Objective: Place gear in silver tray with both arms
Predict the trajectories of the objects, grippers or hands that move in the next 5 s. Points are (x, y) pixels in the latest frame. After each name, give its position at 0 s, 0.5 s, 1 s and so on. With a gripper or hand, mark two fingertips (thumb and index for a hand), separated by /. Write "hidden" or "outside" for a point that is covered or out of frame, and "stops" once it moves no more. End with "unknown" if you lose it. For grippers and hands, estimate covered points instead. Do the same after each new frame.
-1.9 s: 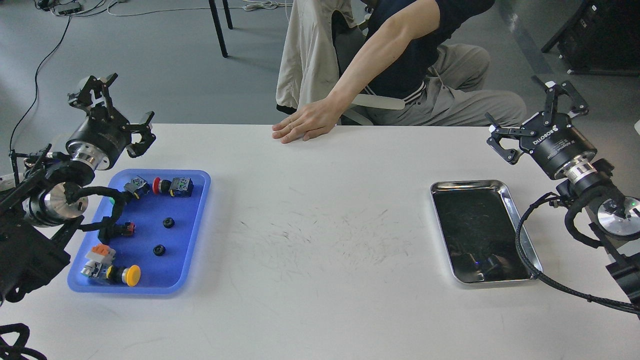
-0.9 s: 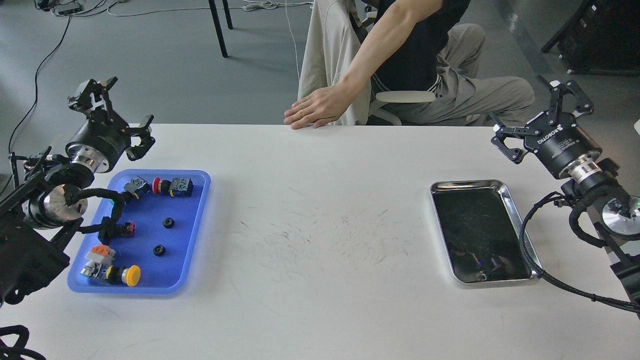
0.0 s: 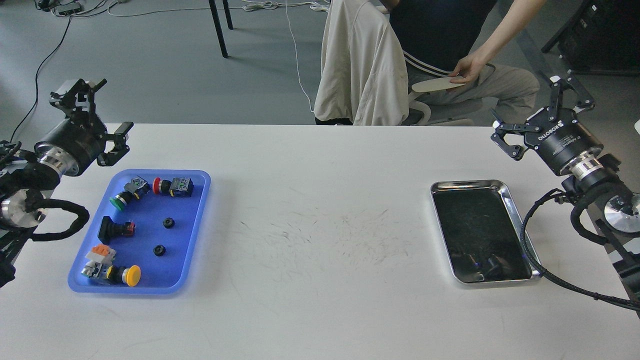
small black gear: (168, 223) (168, 223) (168, 223) (168, 223) (168, 223) (168, 223) (170, 202) (247, 174) (331, 183) (381, 216) (364, 217)
human hand: (452, 73)/(450, 81) (446, 72)/(443, 84) (477, 76)/(475, 89) (543, 85)/(549, 94) (601, 79)/(608, 87) (609, 75)/(607, 85) outside outside outside outside outside
robot's left gripper: (102, 85)/(128, 124) (154, 122)/(138, 148) (183, 202)/(149, 188) (189, 226)/(159, 210) (181, 228)/(157, 215) (171, 225)/(163, 220) (170, 213)/(167, 212) (232, 155)/(228, 153) (351, 195)/(347, 192) (383, 216)/(379, 213) (364, 215)/(359, 212)
robot's right gripper: (537, 72)/(494, 107) (541, 70)/(497, 105) (546, 70)/(501, 105) (546, 72)/(502, 106) (544, 73)/(500, 108) (543, 74)/(499, 108) (543, 73)/(499, 107) (555, 68)/(509, 103) (569, 75)/(523, 109) (572, 71)/(525, 105) (574, 69)/(527, 103)

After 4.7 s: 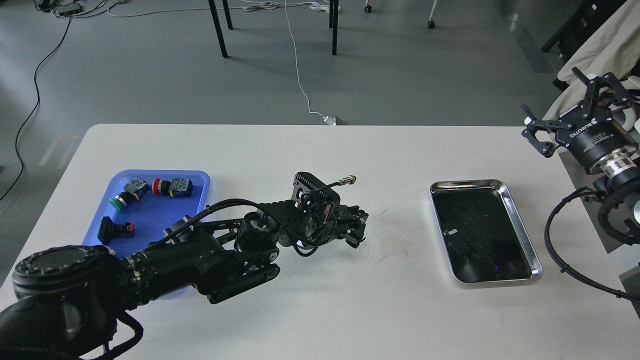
small black gear: (363, 216) (364, 217) (368, 234) (369, 234) (369, 234) (369, 234) (369, 234) (369, 234) (369, 234) (368, 235) (371, 223)
robot's left gripper: (364, 216)/(361, 213) (366, 217)/(360, 213) (374, 236)/(359, 225) (407, 214)/(372, 198) (303, 60)/(278, 82) (184, 40)/(179, 78) (179, 38)/(175, 76) (171, 33)/(170, 73) (163, 33)/(163, 73) stops
robot's right gripper: (573, 70)/(526, 103) (574, 68)/(526, 102) (574, 70)/(527, 103) (570, 70)/(523, 105) (532, 13)/(493, 63) (374, 113)/(402, 137) (368, 215)/(403, 210) (352, 230)/(382, 221) (353, 238)/(377, 228) (364, 235)/(379, 229) (373, 228)/(373, 227)

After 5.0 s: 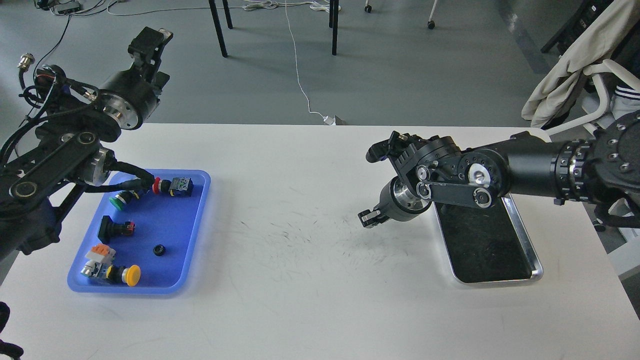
small black gear: (371, 222) (473, 183) (475, 205) (470, 208) stops
robot's left gripper: (164, 33)/(163, 73) (171, 35)/(171, 75) (185, 41)/(184, 80) (171, 36)/(171, 76) (119, 64)/(111, 100) (121, 168)/(87, 180) (171, 229)/(139, 213) (175, 246)/(156, 233) (174, 246)/(168, 242) (156, 232)/(153, 230) (173, 221)/(143, 201)
robot's right gripper: (374, 221)/(374, 221) (467, 183)/(468, 183) (464, 207)/(488, 208) (442, 172)/(478, 178) outside/(502, 29) (591, 78)/(545, 109) (555, 101)/(513, 129) (551, 108)/(510, 135) (553, 106)/(512, 134) (555, 106)/(514, 134) (558, 103)/(516, 131)

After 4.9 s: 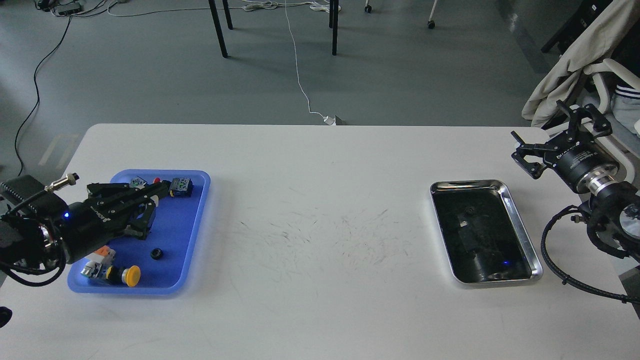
small black gear: (157, 254) (157, 254) (157, 254) (157, 254) (172, 235) (217, 172) (285, 190) (357, 229) (375, 233) (364, 236) (363, 236)
robot's left gripper: (174, 206)/(145, 187) (170, 244)/(137, 224) (166, 253)/(137, 237) (167, 253)/(150, 243) (154, 248)/(154, 248) (196, 159)/(196, 158) (326, 187)/(325, 186) (363, 230)/(356, 225) (380, 233)/(371, 227) (380, 238)/(353, 219) (383, 153)/(348, 144)
robot's right gripper: (558, 103)/(516, 131) (558, 103)/(516, 131) (559, 103)/(517, 131) (559, 102)/(517, 130) (559, 102)/(517, 130) (566, 100)/(523, 128) (574, 99)/(531, 128) (579, 98)/(536, 128) (578, 98)/(535, 128) (587, 95)/(543, 126) (561, 75)/(520, 112)

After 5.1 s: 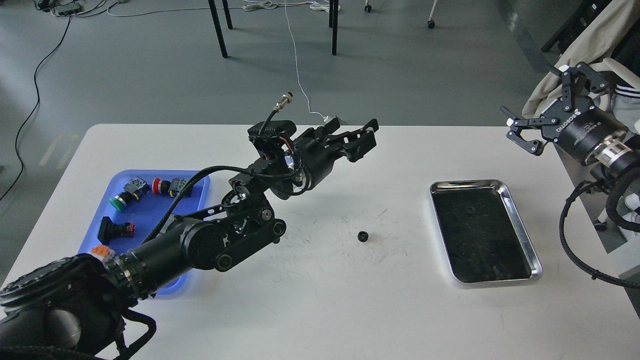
small black gear: (363, 236) (363, 236) (363, 236) (363, 236) (363, 236) (364, 236) (365, 236) (367, 236) (370, 235) (372, 235) (368, 224)
robot's left gripper: (377, 129)/(342, 127) (223, 64)/(207, 93) (202, 61)/(191, 93) (199, 55)/(189, 88) (197, 52)/(187, 85) (196, 47)/(186, 80) stops
robot's right gripper: (548, 67)/(509, 107) (414, 87)/(425, 128) (361, 218)/(399, 213) (357, 228)/(392, 219) (363, 226)/(394, 219) (353, 229)/(386, 227) (357, 239)/(388, 237) (364, 236)/(389, 234) (366, 231)/(386, 230) (371, 233)/(382, 232) (378, 229)/(378, 229)

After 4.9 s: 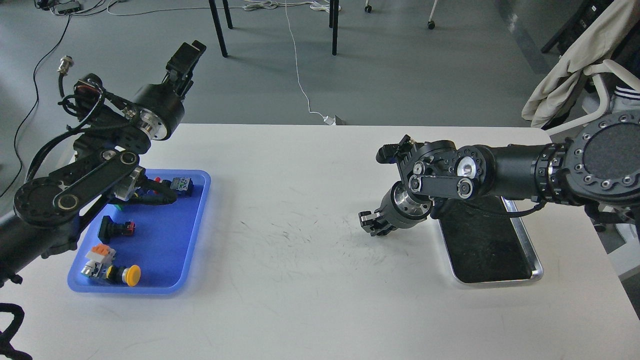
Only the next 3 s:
small black gear: (374, 231) (337, 189) (394, 201) (436, 221) (471, 237) stops
robot's left gripper: (197, 45)/(188, 78) (199, 46)/(189, 79) (201, 49)/(192, 82) (207, 53)/(197, 85) (202, 55)/(192, 87) (177, 59)/(181, 97) (167, 74)/(186, 111)
robot's right gripper: (378, 230)/(378, 230) (339, 188)/(340, 188) (482, 213)/(482, 213) (464, 240)/(492, 238) (445, 173)/(481, 181) (523, 3)/(489, 53) (508, 97)/(467, 126)

